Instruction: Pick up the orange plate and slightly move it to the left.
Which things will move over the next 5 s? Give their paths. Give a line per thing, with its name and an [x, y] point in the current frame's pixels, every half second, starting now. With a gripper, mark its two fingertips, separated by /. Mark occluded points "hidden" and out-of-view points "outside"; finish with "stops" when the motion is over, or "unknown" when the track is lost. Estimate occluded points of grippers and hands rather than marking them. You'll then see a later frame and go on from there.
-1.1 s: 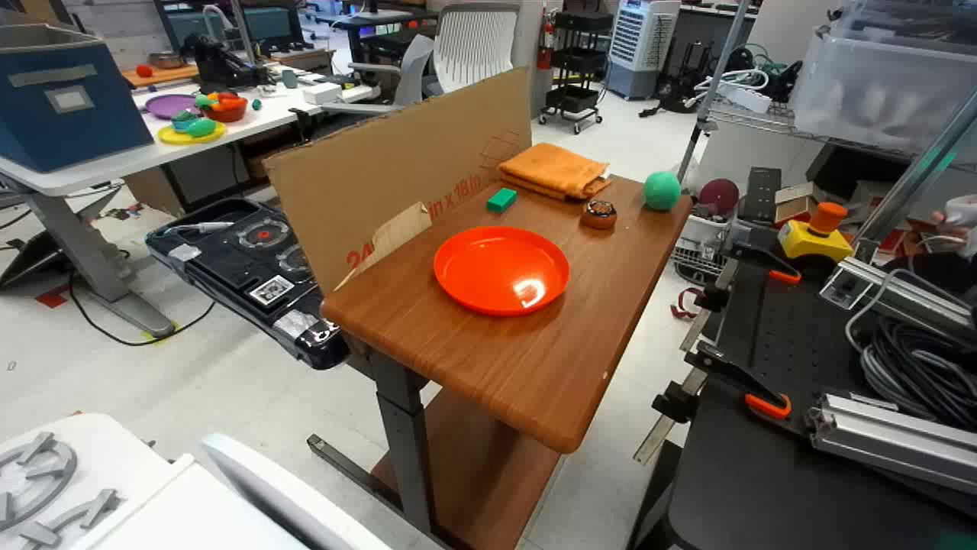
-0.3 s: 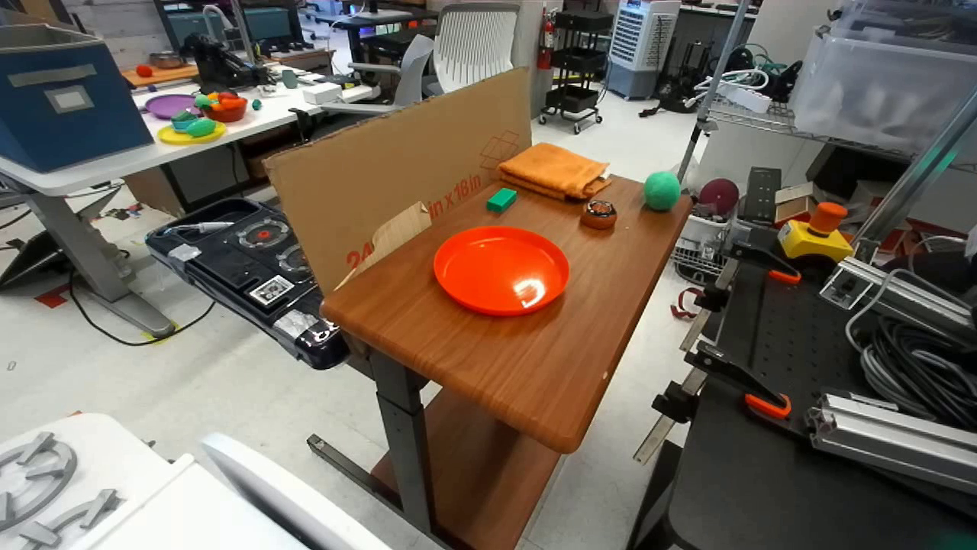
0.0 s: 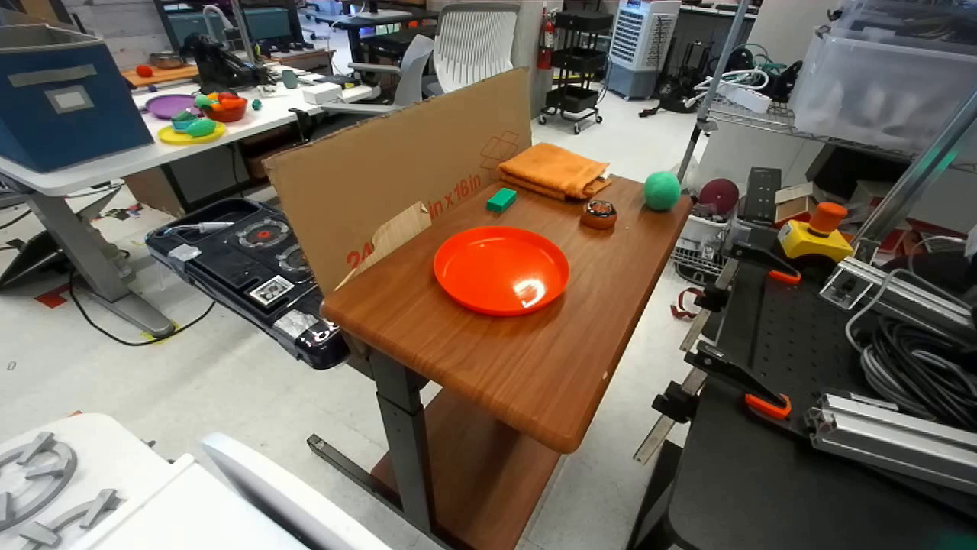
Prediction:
orange plate: [501, 270] [501, 270] [501, 270] [501, 270] [506, 268] [517, 263] [527, 257] [545, 277] [564, 299] hidden [563, 322]
robot gripper: outside [681, 142]/[675, 112] [637, 194]/[636, 159] [572, 272]/[577, 230] [538, 306]/[544, 266] [531, 301]/[533, 273] [523, 296]/[522, 280] [559, 322]/[556, 306] [602, 353]/[596, 335] [613, 370]/[606, 351] [636, 397]/[612, 352]

